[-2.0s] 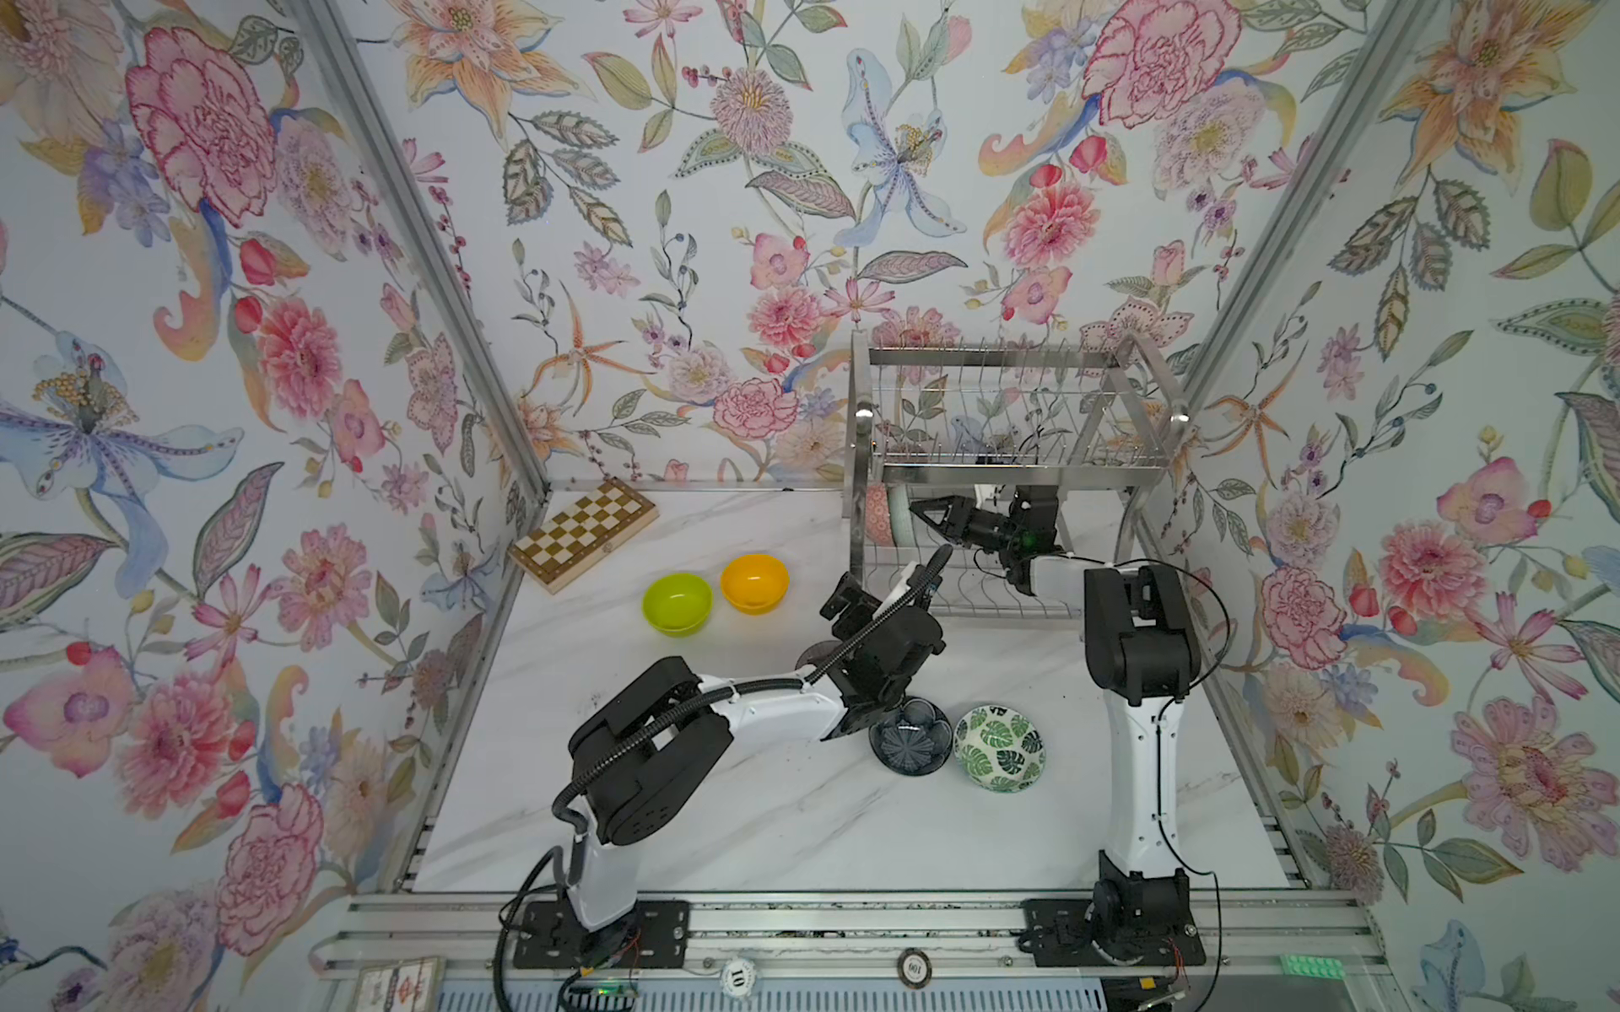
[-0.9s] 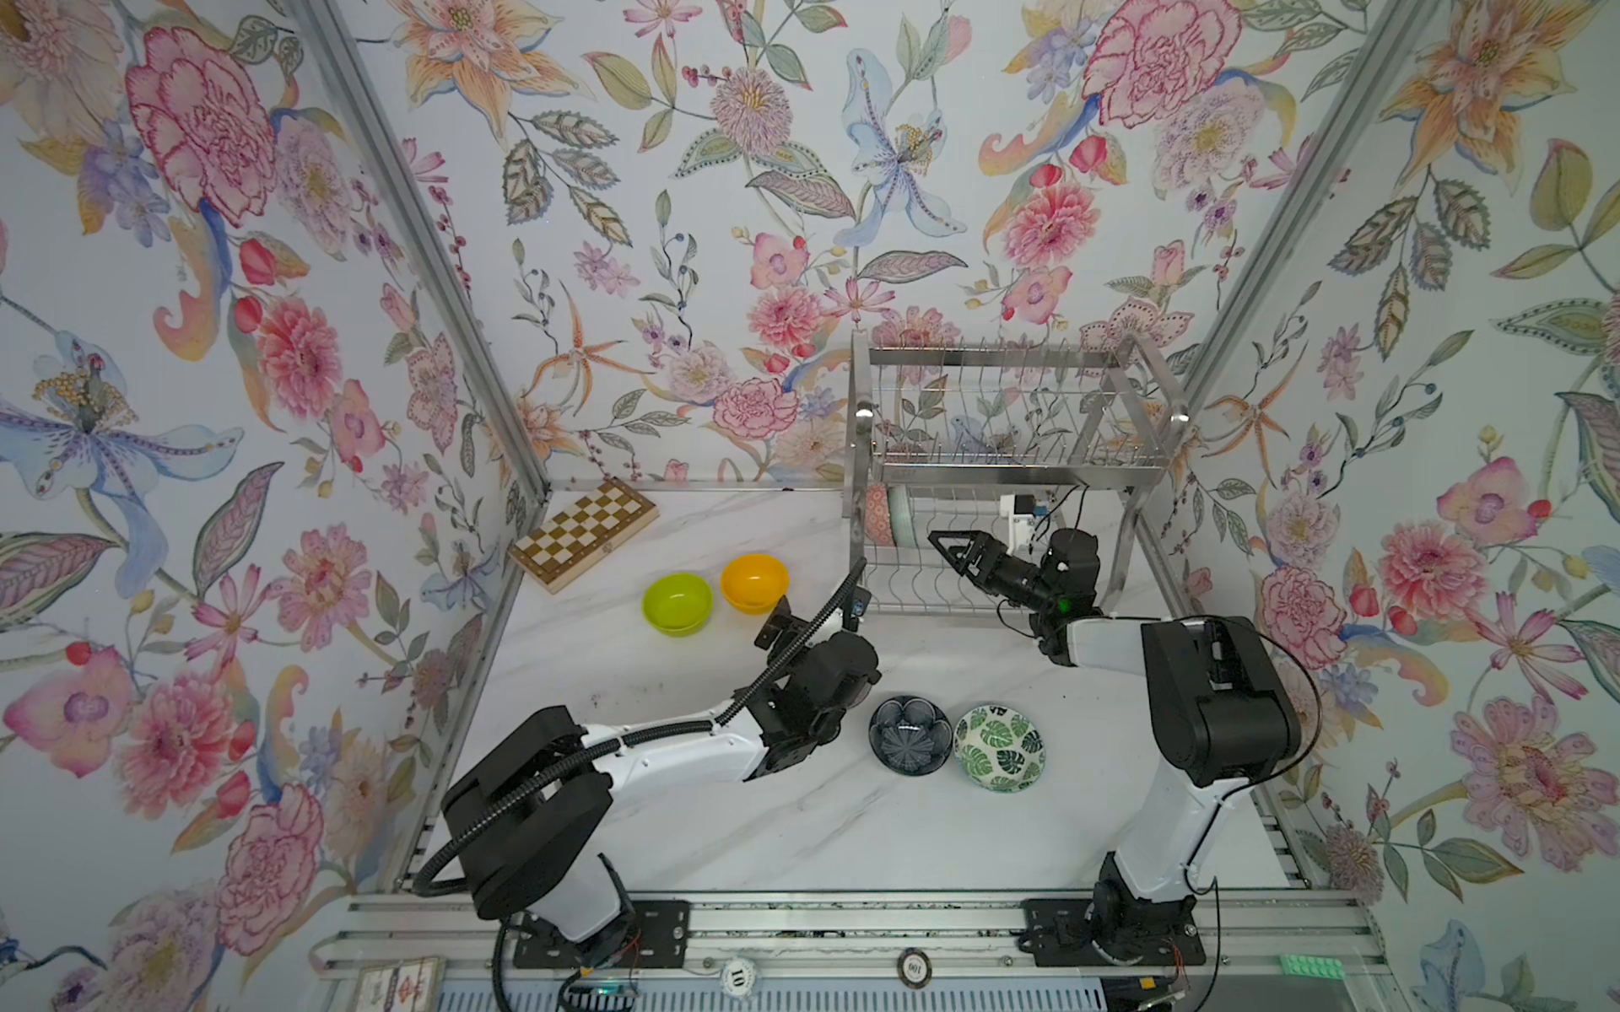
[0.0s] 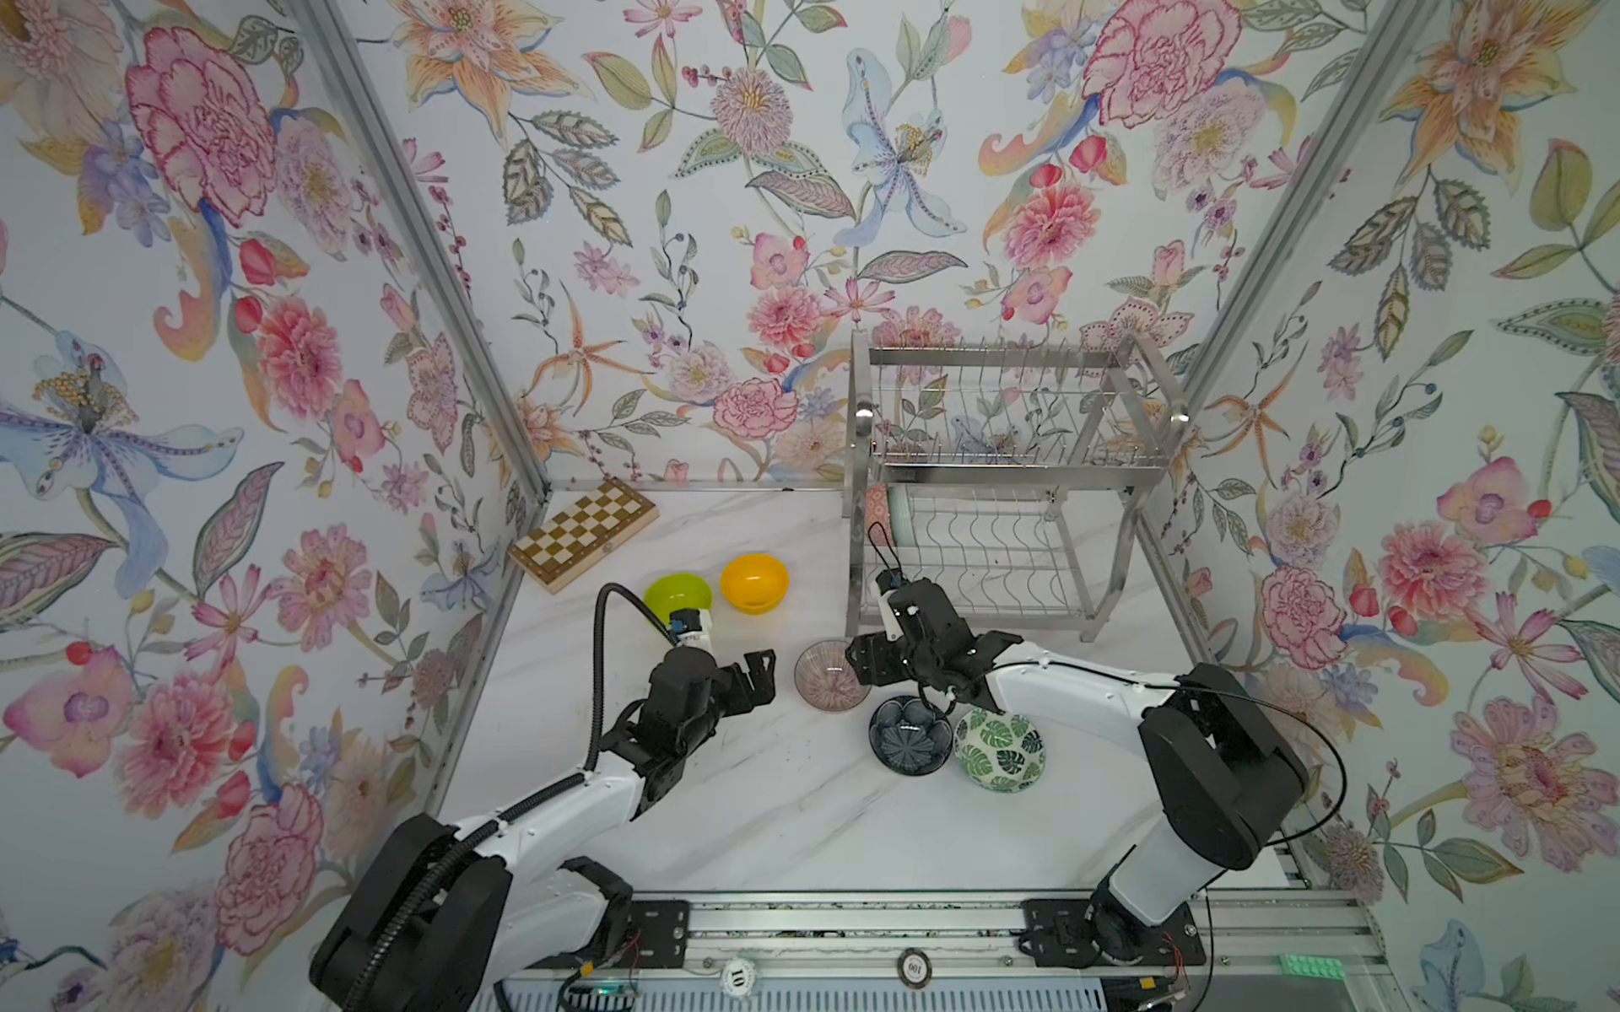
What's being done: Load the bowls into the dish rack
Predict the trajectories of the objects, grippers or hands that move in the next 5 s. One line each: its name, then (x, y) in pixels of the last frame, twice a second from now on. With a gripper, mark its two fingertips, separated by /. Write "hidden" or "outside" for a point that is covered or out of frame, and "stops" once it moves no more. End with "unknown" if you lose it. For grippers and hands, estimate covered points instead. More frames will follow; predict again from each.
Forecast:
pink striped bowl: (830, 673) (830, 673) (822, 669) (852, 654) (892, 636) (924, 622) (927, 617) (924, 619) (912, 625) (903, 620) (889, 597)
robot's left gripper: (718, 668)/(772, 656) (728, 670)/(779, 657) (728, 670)/(779, 656) (734, 665)/(784, 652) (754, 642)/(799, 635) (840, 628)/(890, 633) (848, 615)/(890, 617) (861, 611)/(899, 615) (878, 614)/(890, 615) (876, 619)/(881, 619) (844, 595)/(850, 596)
robot's right gripper: (848, 653)/(888, 645) (851, 663)/(869, 658) (850, 659)/(854, 658) (872, 656)/(875, 655) (904, 622)/(907, 621) (969, 605)/(972, 605) (973, 602)/(977, 602) (960, 610)/(964, 610) (948, 613)/(951, 613) (931, 610)/(949, 606) (952, 573)/(1012, 578)

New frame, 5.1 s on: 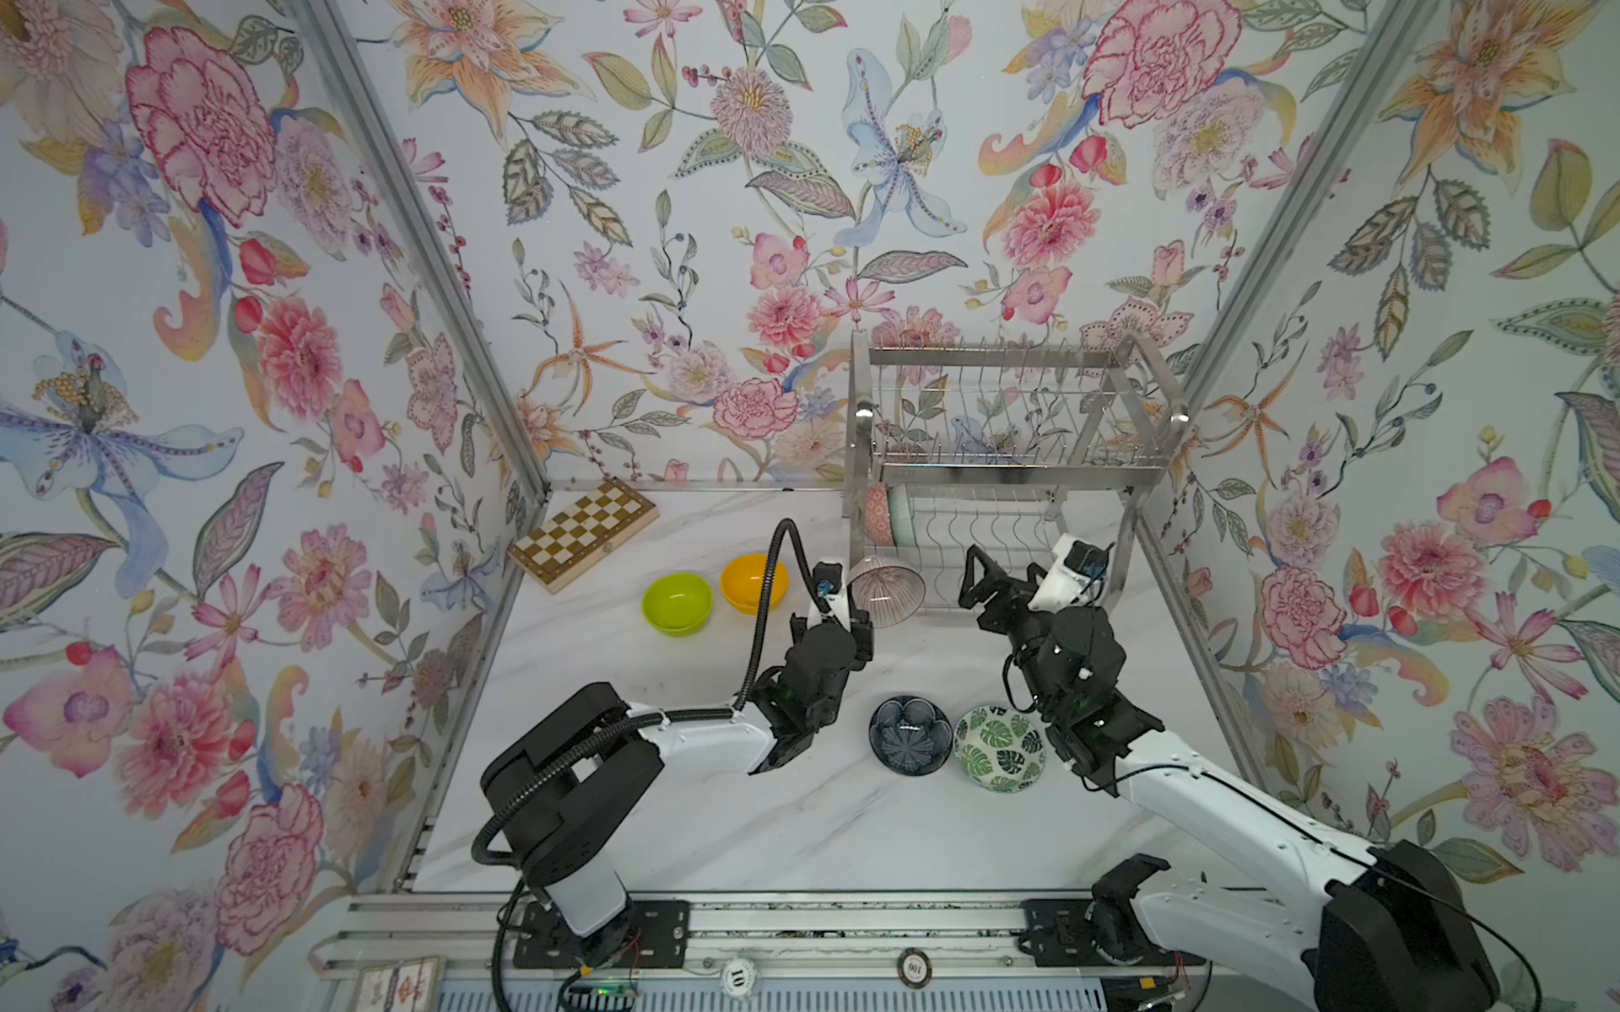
pink striped bowl: (886, 592) (906, 577) (919, 574) (926, 572) (924, 572) (933, 568) (964, 559) (979, 546) (964, 532) (945, 527) (936, 522)
robot's left gripper: (845, 585)/(852, 586) (889, 576)/(895, 577) (892, 573)/(898, 574) (894, 572)/(900, 574) (894, 570)/(900, 571) (893, 573)/(898, 574) (871, 569)/(921, 582) (873, 568)/(938, 600) (873, 574)/(928, 615) (840, 558)/(886, 598) (844, 556)/(884, 597)
robot's right gripper: (974, 549)/(1028, 566) (996, 538)/(996, 585) (984, 541)/(961, 581) (965, 542)/(947, 565) (947, 555)/(943, 560) (946, 559)/(944, 562) (973, 551)/(972, 553) (1022, 538)/(1021, 540) (971, 507)/(971, 509) (957, 519)/(957, 520) (949, 511)/(949, 512)

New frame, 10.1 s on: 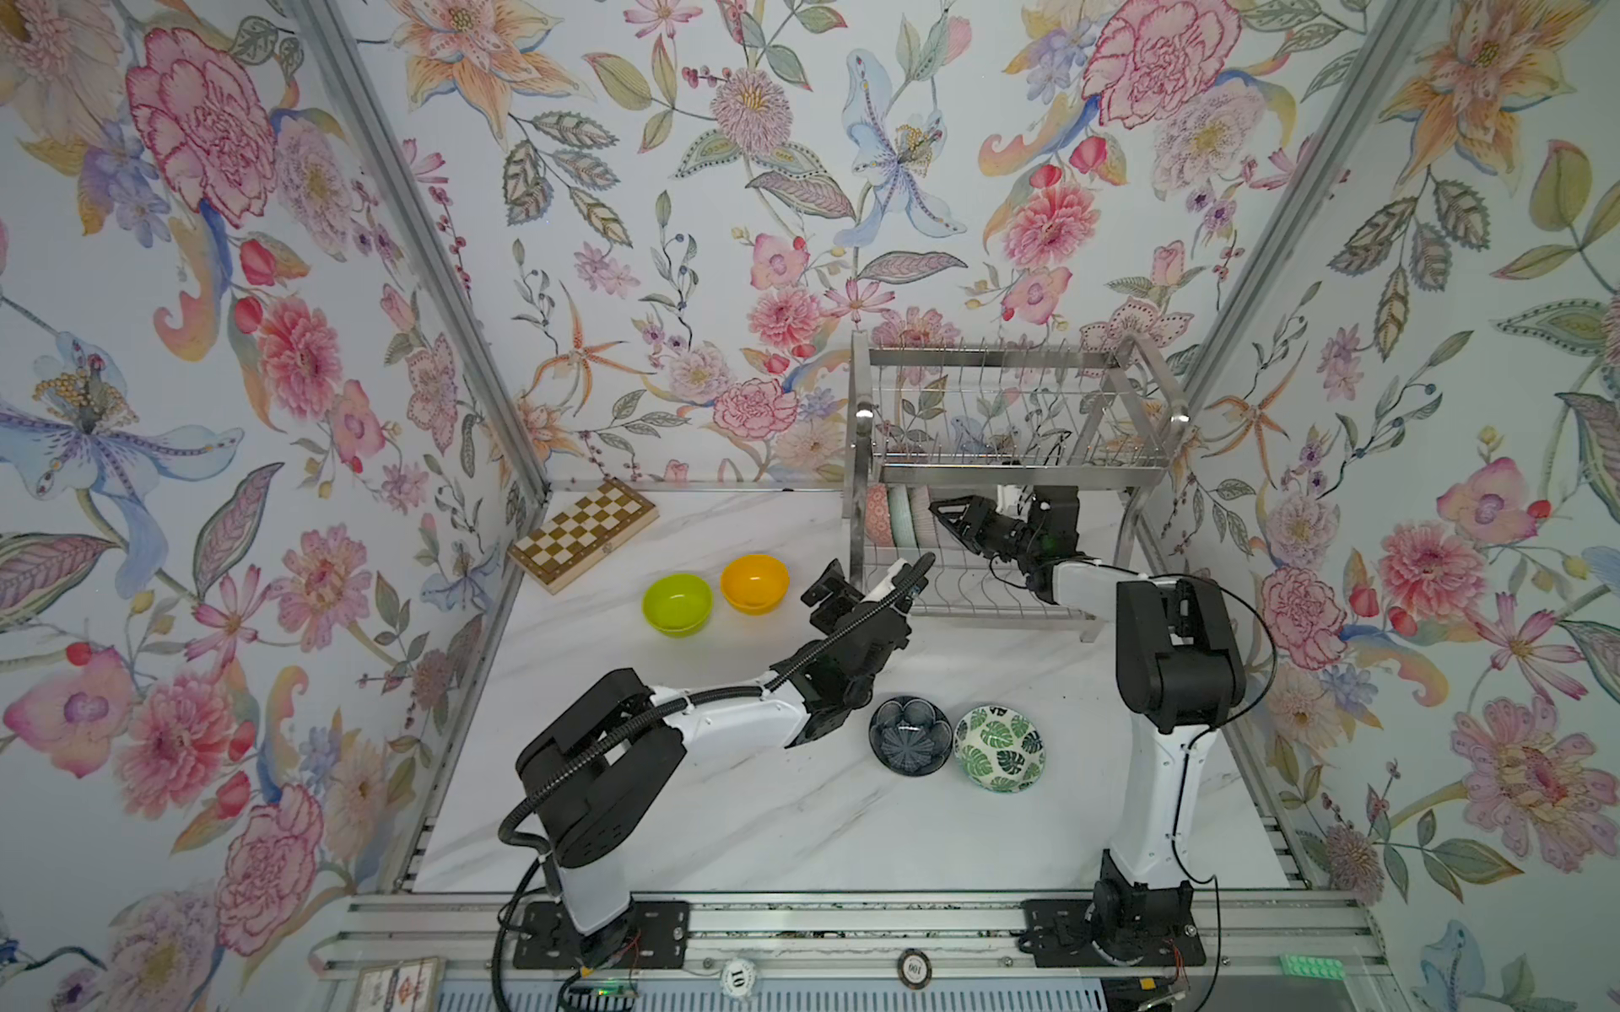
green leaf-patterned bowl: (1000, 746) (1000, 746) (1000, 746) (1000, 746) (1000, 746) (1000, 746) (995, 740) (1012, 720) (1024, 708) (995, 686) (979, 626)
robot's left gripper: (837, 564)/(886, 602) (796, 577)/(858, 605) (758, 600)/(825, 615) (801, 620)/(860, 632) (843, 625)/(901, 644) (843, 624)/(901, 646) (842, 623)/(900, 645) (841, 621)/(899, 643) (841, 620)/(899, 643) (839, 625)/(897, 648) (852, 609)/(912, 633)
robot's right gripper: (931, 505)/(940, 515) (940, 518)/(954, 536) (932, 548)/(962, 571) (971, 617)/(1026, 642) (1007, 703)/(1054, 726) (1005, 746)/(1032, 761) (1004, 742)/(1019, 751) (1029, 732)/(1038, 738) (1051, 717)/(1063, 726) (1023, 696)/(1027, 698) (1018, 633)/(1022, 634)

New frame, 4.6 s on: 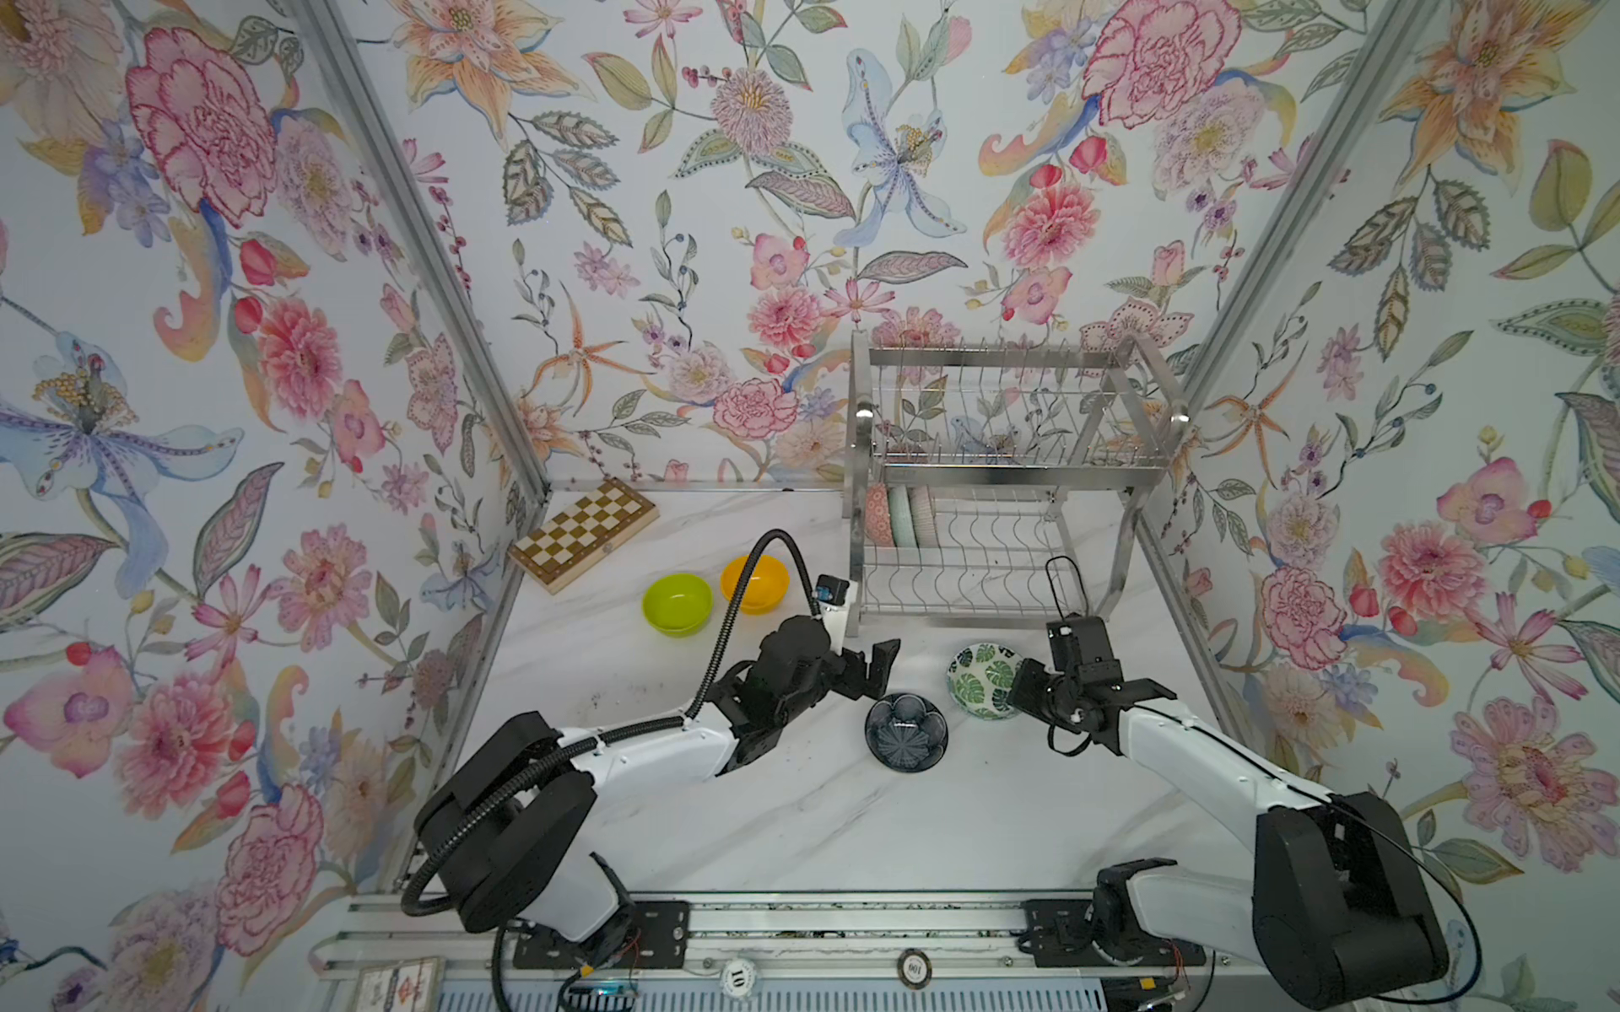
green leaf-patterned bowl: (987, 681) (976, 612) (966, 586) (959, 590) (951, 594) (944, 597) (940, 603) (934, 607) (928, 592) stops
robot's left gripper: (841, 623)/(899, 646) (853, 601)/(914, 624) (854, 594)/(916, 606) (873, 611)/(927, 614) (895, 606)/(925, 607) (907, 600)/(918, 600) (904, 599)/(908, 599) (904, 601)/(909, 601) (885, 589)/(889, 589) (879, 580)/(883, 581) (892, 572)/(897, 573)
robot's right gripper: (1019, 689)/(1022, 691) (1019, 616)/(1022, 617) (995, 586)/(999, 587) (996, 583)/(1000, 583) (984, 586)/(988, 586) (972, 588)/(976, 587) (966, 590)/(970, 589) (950, 593)/(969, 591) (958, 580)/(1009, 584) (1010, 560)/(1039, 594) (1031, 537)/(1016, 583)

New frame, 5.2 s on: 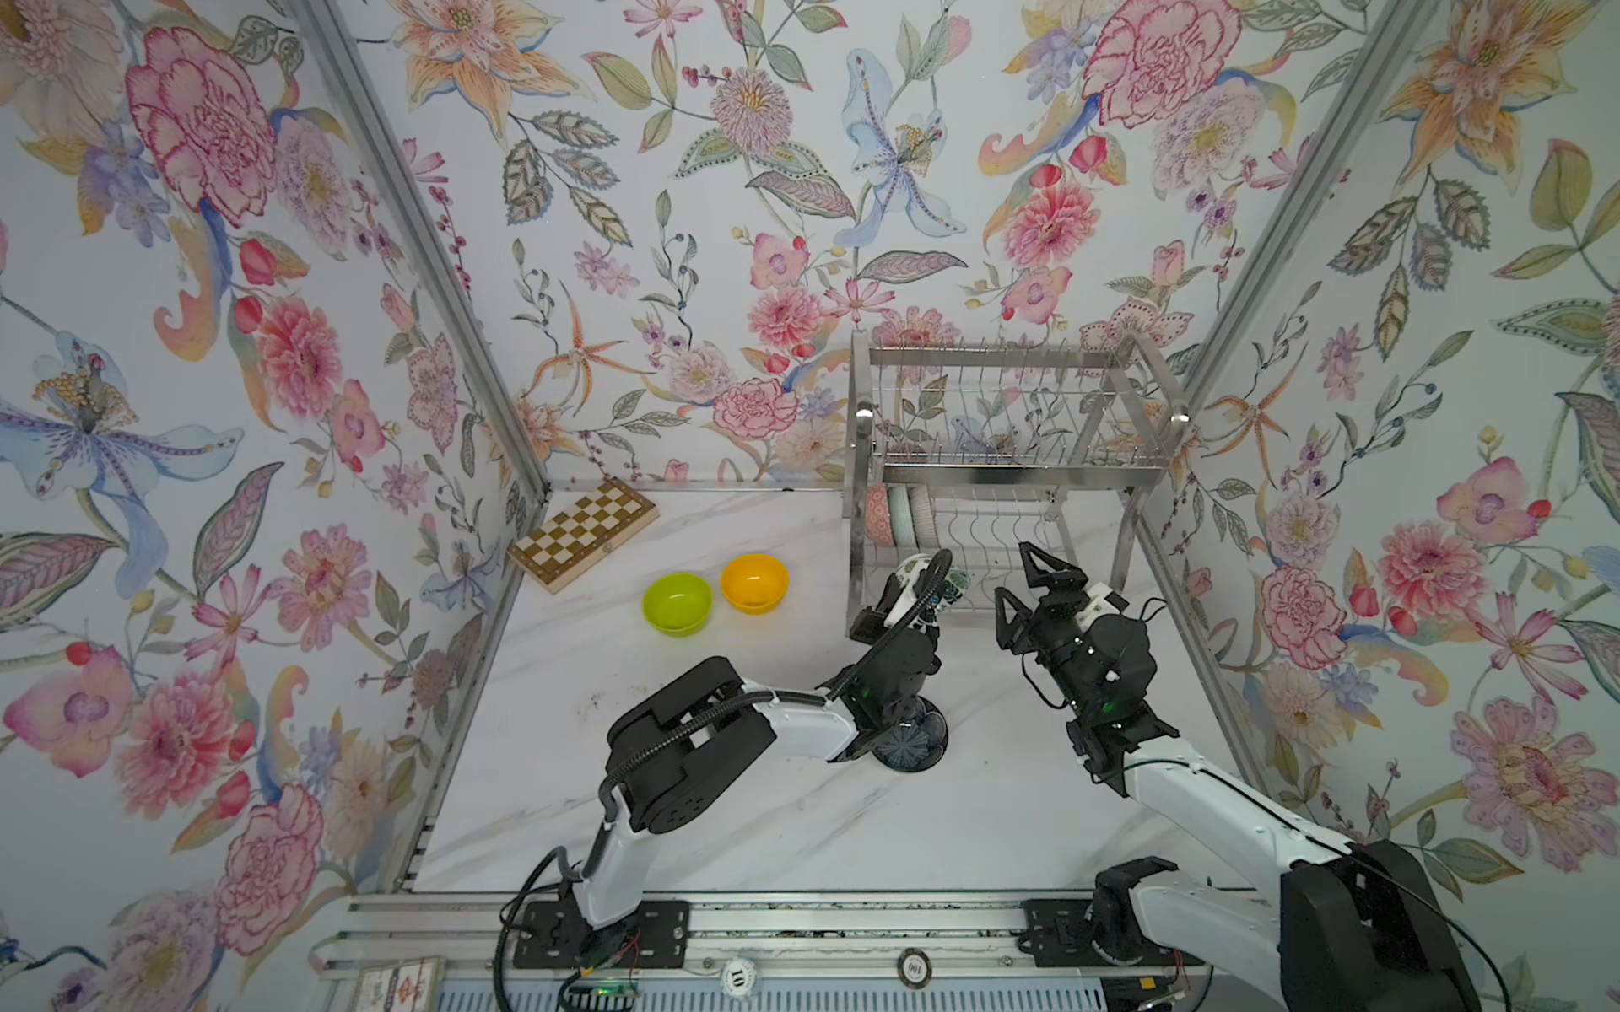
green leaf-patterned bowl: (929, 579) (934, 579) (934, 579) (933, 577) (940, 575) (947, 574) (977, 569) (982, 544) (975, 528) (967, 511) (960, 511)
robot's left gripper: (894, 577)/(898, 579) (903, 575)/(907, 577) (904, 574)/(909, 575) (907, 571)/(911, 572) (908, 572)/(912, 573) (901, 574)/(922, 581) (892, 570)/(947, 596) (895, 571)/(945, 615) (904, 547)/(943, 595) stops
robot's right gripper: (1023, 545)/(999, 587) (989, 547)/(963, 581) (969, 539)/(952, 559) (963, 548)/(956, 556) (963, 554)/(960, 558) (971, 554)/(969, 557) (1001, 554)/(999, 556) (993, 529)/(992, 531) (986, 514)/(986, 515) (977, 498)/(977, 499) (968, 499)/(968, 501)

